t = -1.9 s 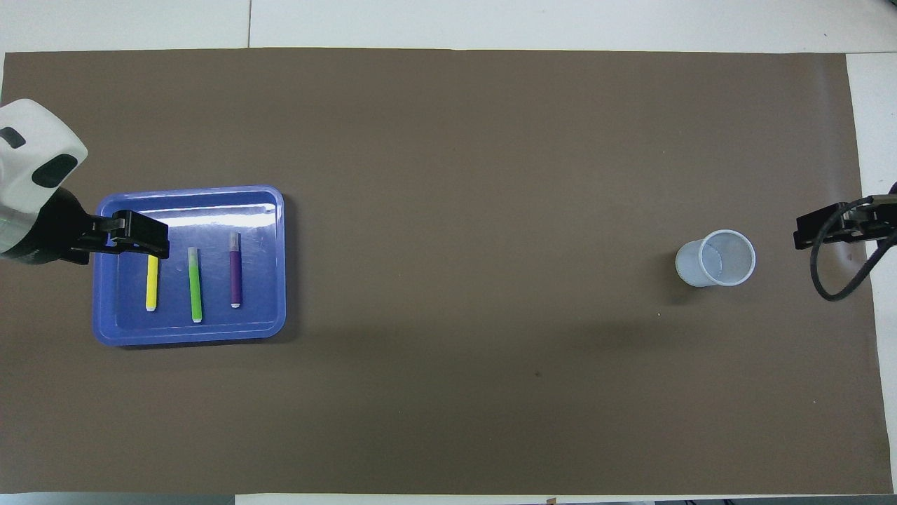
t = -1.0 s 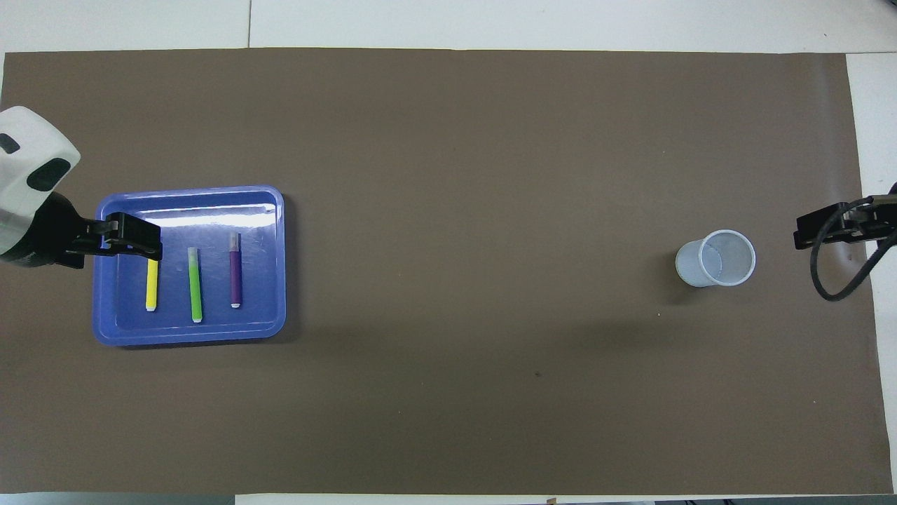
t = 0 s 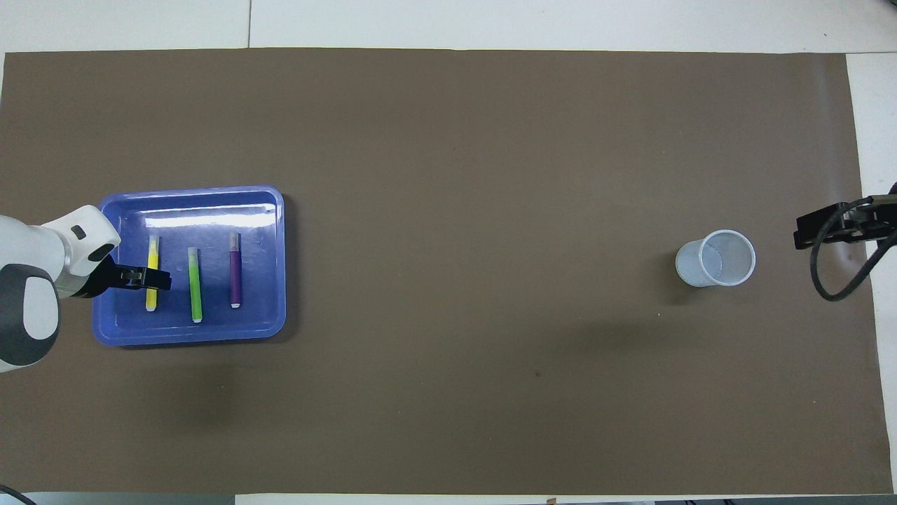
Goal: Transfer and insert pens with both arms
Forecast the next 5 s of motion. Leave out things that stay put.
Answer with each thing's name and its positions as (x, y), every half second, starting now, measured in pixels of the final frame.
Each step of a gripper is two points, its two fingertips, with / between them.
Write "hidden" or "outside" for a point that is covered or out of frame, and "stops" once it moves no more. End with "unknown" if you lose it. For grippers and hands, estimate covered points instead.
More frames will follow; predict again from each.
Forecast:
yellow pen: (151, 274) (151, 274) (151, 274) (153, 274) (153, 271) (150, 259) (177, 256) (252, 255) (398, 269) (455, 273) (489, 274)
robot's left gripper: (167, 284)/(118, 282) (177, 283)/(138, 280) (173, 278)/(140, 275) (167, 274)/(147, 272) (161, 272)/(152, 271) (157, 258)/(148, 258) (175, 244)/(165, 246) (279, 246)/(271, 256) (401, 263)/(398, 275) (470, 273)/(470, 286) (484, 269)/(486, 282)
robot's right gripper: (878, 240)/(801, 241) (878, 240)/(801, 241) (878, 240)/(801, 241) (878, 240)/(801, 241) (878, 240)/(801, 241) (878, 240)/(802, 241) (875, 243)/(799, 244) (809, 241)/(747, 241) (696, 249)/(655, 230) (590, 269)/(543, 249) (542, 259)/(497, 242)

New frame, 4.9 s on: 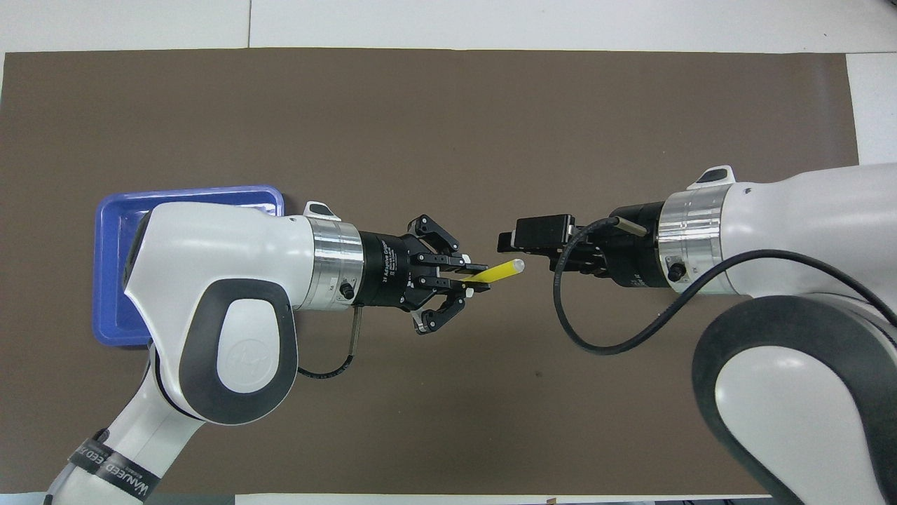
yellow pen: (489, 275) (490, 272) (489, 270) (493, 271) (559, 277) (682, 254) (743, 252) (734, 265) (723, 266) (715, 256) (715, 255)
robot's left gripper: (483, 270)/(485, 283) (487, 267)/(489, 280) (486, 264)/(488, 276) (486, 266)/(489, 278) (471, 237)/(484, 294) (431, 226)/(440, 292) (387, 246)/(374, 309) (278, 257)/(236, 301) (201, 264)/(145, 273) (202, 271)/(154, 268) (210, 275)/(172, 273)
robot's right gripper: (549, 259)/(504, 242) (523, 263)/(483, 251) (513, 260)/(492, 253) (514, 262)/(504, 259) (585, 264)/(574, 265) (728, 226)/(717, 231) (766, 235)/(756, 240) (751, 249)/(742, 253) (760, 247)/(730, 263) (734, 229)/(690, 249) (635, 246)/(592, 242)

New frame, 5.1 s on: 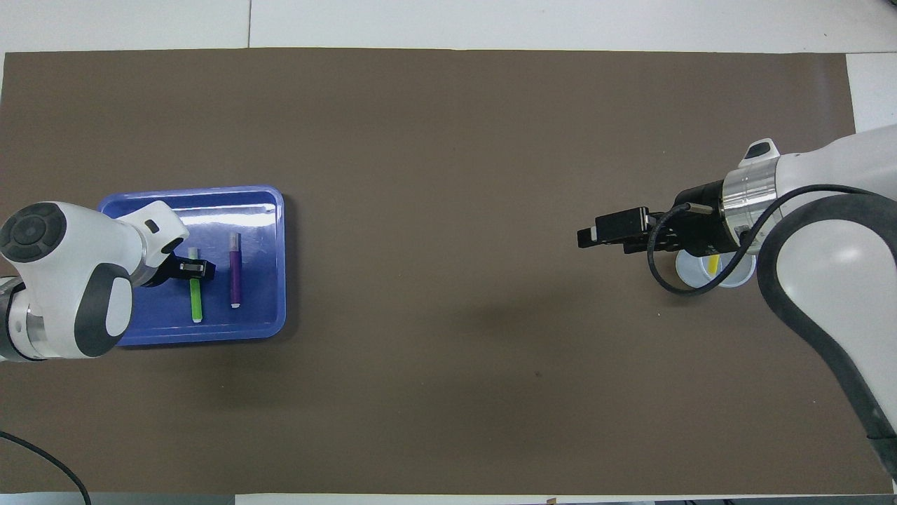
green pen: (195, 285) (189, 285) (183, 283) (190, 275) (286, 250) (398, 240) (451, 247) (454, 245) (457, 245) (475, 247) (569, 259)
robot's left gripper: (208, 274)/(174, 272) (197, 272)/(188, 271) (190, 271)/(181, 271) (176, 251)/(166, 253) (280, 239)/(273, 248) (395, 229)/(395, 241) (434, 244)/(435, 255) (447, 243)/(449, 255) (446, 241)/(449, 252) (445, 236)/(449, 255) (416, 220)/(414, 285)
robot's right gripper: (625, 247)/(583, 241) (598, 252)/(557, 239) (589, 255)/(549, 239) (574, 253)/(533, 232) (555, 251)/(514, 227) (531, 243)/(490, 217) (519, 240)/(476, 214) (494, 248)/(455, 228) (478, 242)/(466, 236) (484, 240)/(475, 236) (586, 257)/(576, 258)

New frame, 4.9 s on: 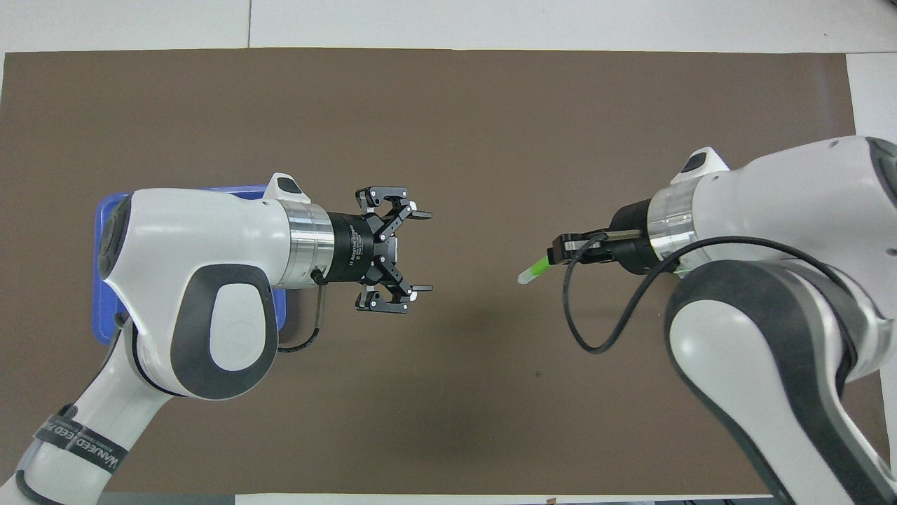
green pen: (548, 261) (708, 249) (725, 257) (731, 264) (726, 263) (719, 257) (712, 252) hidden hidden hidden hidden
purple pen: hidden (235, 269) (235, 269) (235, 269) (235, 269) (235, 269) (235, 269) (234, 269) (223, 269) (217, 268) (241, 263)
robot's left gripper: (427, 219)/(428, 283) (342, 239)/(315, 294) (284, 255)/(234, 283) (255, 259)/(205, 259) (261, 256)/(214, 247) (259, 255)/(220, 247) (245, 251)/(236, 249) (243, 251)/(235, 249) (233, 250)/(224, 248) (223, 246)/(214, 245) (249, 235)/(240, 238)
robot's right gripper: (560, 257)/(550, 257) (740, 237)/(731, 245) (748, 239)/(740, 247) (744, 257)/(734, 265) (757, 240)/(716, 274) (681, 240)/(640, 255) (605, 248)/(561, 239) (584, 260)/(538, 249) (583, 259)/(537, 247) (569, 258)/(524, 242) (553, 268)/(507, 248)

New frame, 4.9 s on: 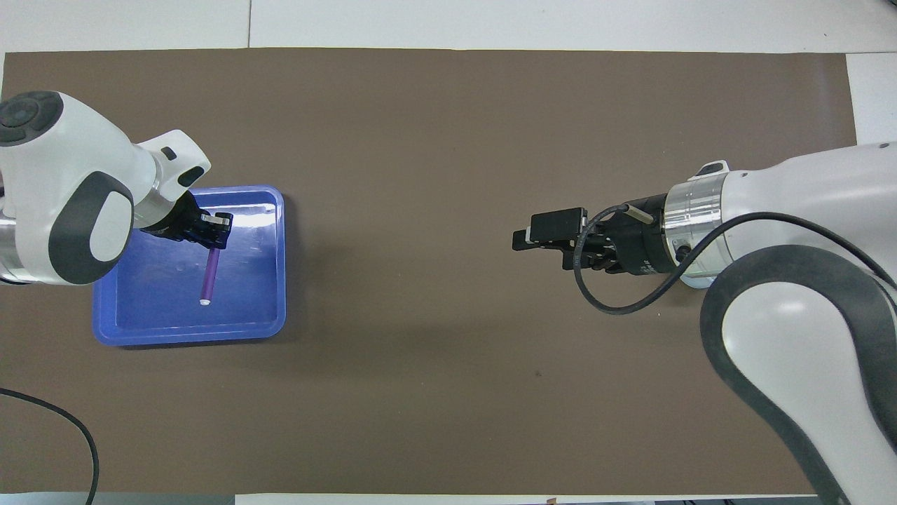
purple pen: (212, 267) (323, 254) (383, 229) (430, 231) (451, 239) (455, 241) (455, 242) (562, 257) (676, 263) (741, 260) (732, 264)
robot's left gripper: (231, 238)/(222, 240) (319, 236)/(313, 245) (382, 218)/(381, 229) (432, 234)/(433, 245) (438, 239)/(439, 250) (441, 242)/(443, 253) (445, 232)/(450, 269) (437, 217)/(443, 282) (380, 227)/(365, 288) (263, 231)/(218, 277) (207, 250)/(138, 269)
robot's right gripper: (557, 266)/(511, 246) (549, 257)/(503, 236) (524, 250)/(477, 228) (504, 243)/(457, 221) (497, 237)/(463, 221) (484, 231)/(475, 227) (484, 231)/(475, 226) (567, 243)/(558, 241) (717, 247)/(707, 252) (758, 238)/(750, 246) (740, 247)/(732, 254)

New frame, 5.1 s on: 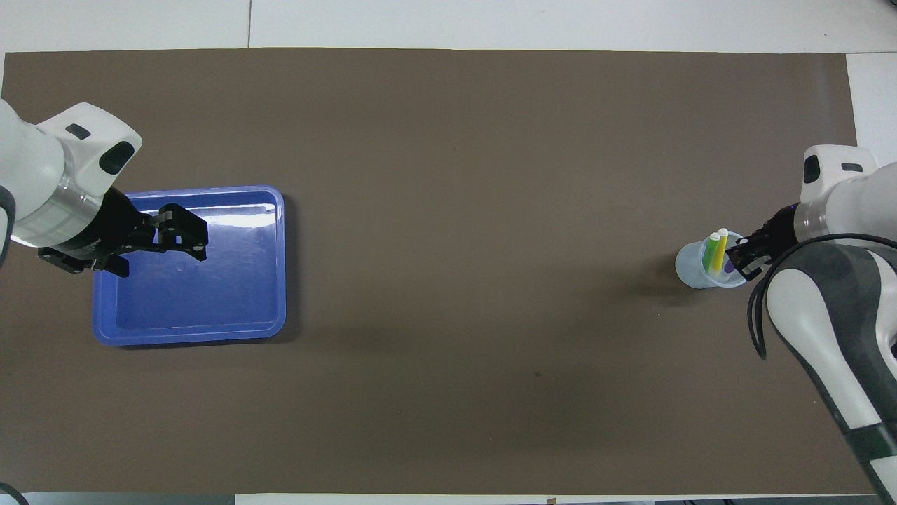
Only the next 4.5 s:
purple pen: (729, 265) (711, 268) stops
robot's left gripper: (193, 260)/(120, 270) (204, 262)/(130, 264) (183, 257)/(106, 261) (181, 261)/(104, 265) (181, 254)/(107, 262) (180, 256)/(105, 262) (178, 252)/(103, 259) stops
robot's right gripper: (738, 249)/(730, 256) (758, 233)/(720, 268) (793, 224)/(744, 260) (853, 242)/(788, 266) (831, 255)/(763, 264) (834, 254)/(766, 261) (839, 252)/(770, 258) (848, 252)/(779, 257) (851, 245)/(781, 250) (868, 237)/(796, 240)

